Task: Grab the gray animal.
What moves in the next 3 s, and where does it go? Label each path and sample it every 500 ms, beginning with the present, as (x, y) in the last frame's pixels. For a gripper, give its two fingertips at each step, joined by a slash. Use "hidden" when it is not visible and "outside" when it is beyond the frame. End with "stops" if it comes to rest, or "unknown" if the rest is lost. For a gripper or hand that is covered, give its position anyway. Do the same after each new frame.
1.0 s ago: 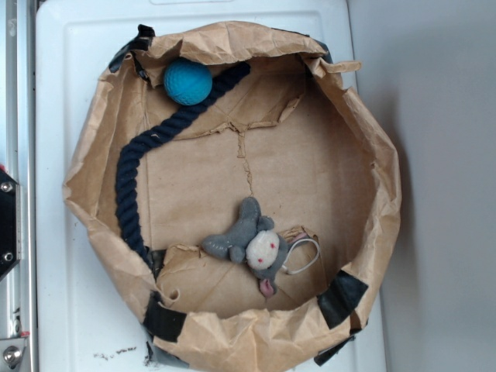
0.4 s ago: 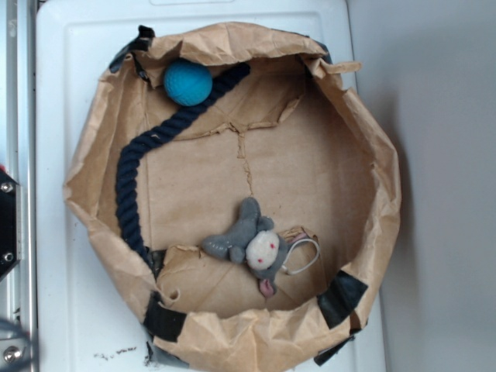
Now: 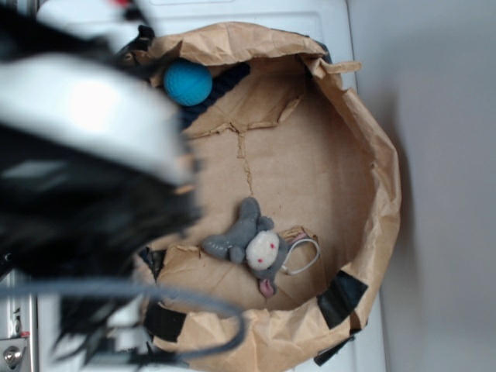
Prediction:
gray plush animal: (250, 243) (250, 243) (250, 243) (250, 243) (250, 243) (251, 246) (259, 239)
black robot gripper: (101, 202)/(147, 194) (215, 167)/(275, 169) (234, 172)/(296, 172) (229, 196)/(289, 192) (217, 223)/(274, 221) (227, 238)/(267, 238) (246, 229)/(270, 229)

